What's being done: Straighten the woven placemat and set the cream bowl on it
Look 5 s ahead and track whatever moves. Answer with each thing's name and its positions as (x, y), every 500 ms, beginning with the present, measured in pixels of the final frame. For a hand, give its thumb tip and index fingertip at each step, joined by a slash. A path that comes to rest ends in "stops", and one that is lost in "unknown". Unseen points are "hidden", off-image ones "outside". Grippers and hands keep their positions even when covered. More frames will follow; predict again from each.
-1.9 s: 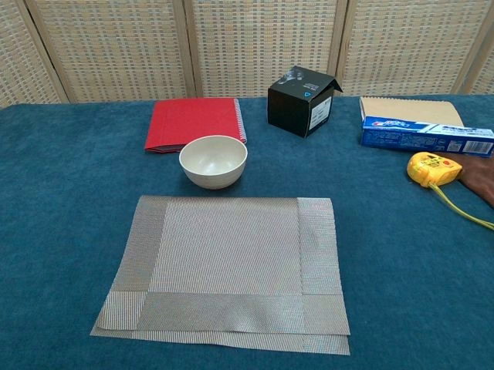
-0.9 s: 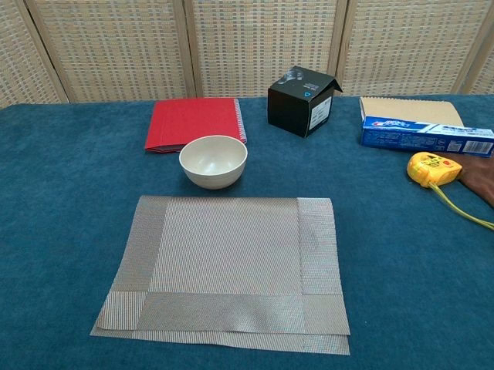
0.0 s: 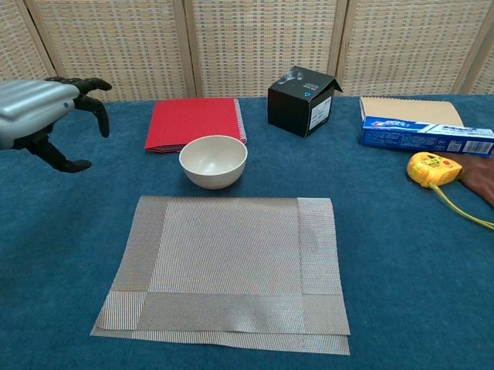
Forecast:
cream bowl: (213, 162) (213, 162) (215, 161) (226, 158) (182, 134) (82, 139) (3, 155) (1, 172) (0, 179) stops
left robot hand: (90, 163)/(106, 136) (154, 175)/(169, 153) (190, 185)/(203, 165) (207, 182)/(215, 168) (163, 163)/(168, 149) (69, 169)/(71, 154) outside outside outside (34, 215)/(66, 163) (65, 268)/(93, 229)

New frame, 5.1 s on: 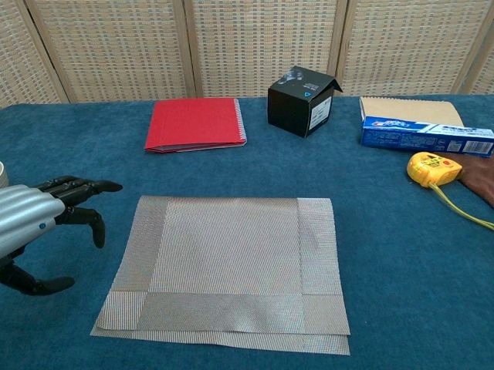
grey woven placemat: (228, 273) (228, 273) (228, 273) (228, 273) (228, 273) (228, 272) (227, 269) (224, 259) (230, 230) (232, 218) (232, 237)
left robot hand: (73, 281)/(100, 246) (79, 323)/(110, 286) (79, 328)/(101, 301) (94, 328)/(111, 305) (102, 321)/(112, 306) (104, 313)/(109, 309) (112, 248)/(116, 245) (144, 140)/(148, 136) (173, 97)/(177, 91) (174, 117)/(171, 68) (146, 118)/(141, 51)

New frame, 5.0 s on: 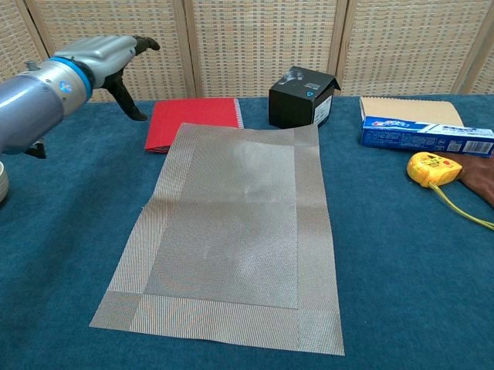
grey woven placemat: (232, 237) (232, 237) (232, 237) (232, 237) (232, 237) (232, 237) (232, 237) (232, 237) (231, 237) (225, 234) (221, 231)
right robot hand: outside outside outside (437, 328)/(376, 239) (337, 368)/(272, 284) (320, 364)/(263, 266) (332, 350)/(284, 254) (337, 344)/(294, 253) (331, 341)/(289, 258) (309, 333)/(274, 260) (289, 314)/(261, 256)

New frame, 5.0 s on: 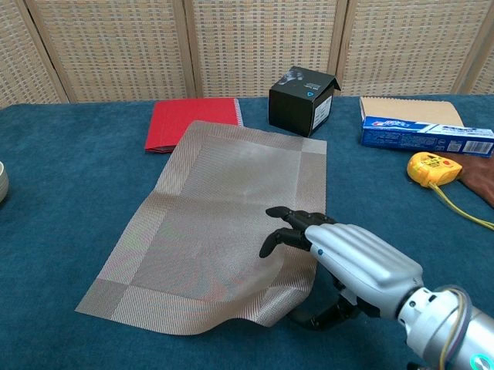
grey woven placemat: (221, 231) (222, 232) (227, 237) (247, 241) (280, 238) (339, 231) (373, 220) (377, 214) (378, 234) stops
right robot hand: (289, 314)/(261, 256) (289, 300)/(275, 267) (302, 300)/(295, 278) (345, 289)/(340, 271) (405, 257)/(395, 237) (460, 202)/(451, 185) (491, 166)/(480, 150) (488, 160)/(472, 142) outside outside outside

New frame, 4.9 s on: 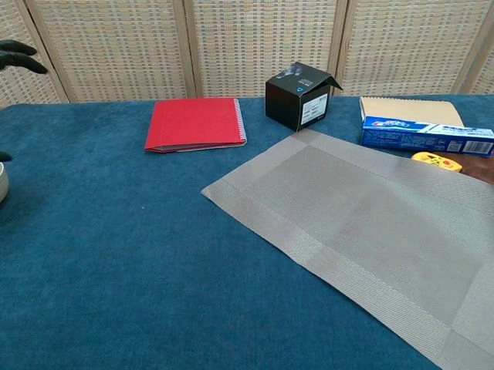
grey woven placemat: (378, 234) (378, 234) (378, 234) (379, 234) (381, 233) (382, 232) (381, 232) (374, 235) (356, 240) (318, 251) (290, 264)
left robot hand: (10, 158)/(46, 72) (133, 177)/(171, 116) (188, 197)/(223, 144) (204, 201)/(237, 155) (215, 190)/(241, 159) (219, 186)/(234, 170) (215, 186)/(222, 178) (207, 186)/(212, 180) (188, 188)/(193, 181) (143, 195)/(149, 187) (105, 235)/(114, 226)

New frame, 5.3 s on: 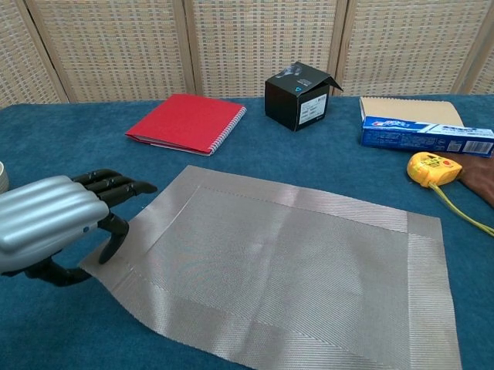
cream bowl: (0, 180) (0, 180) (0, 180) (0, 180) (0, 180) (0, 180) (0, 180) (0, 180) (0, 176) (30, 166) (107, 153)
grey woven placemat: (281, 271) (279, 281) (279, 288) stops
left robot hand: (91, 272)/(102, 262) (87, 310)/(101, 298) (74, 343)/(91, 333) (55, 364)/(131, 299) (27, 302)/(104, 215) (0, 212)/(28, 145) outside outside outside outside (86, 183)/(88, 173)

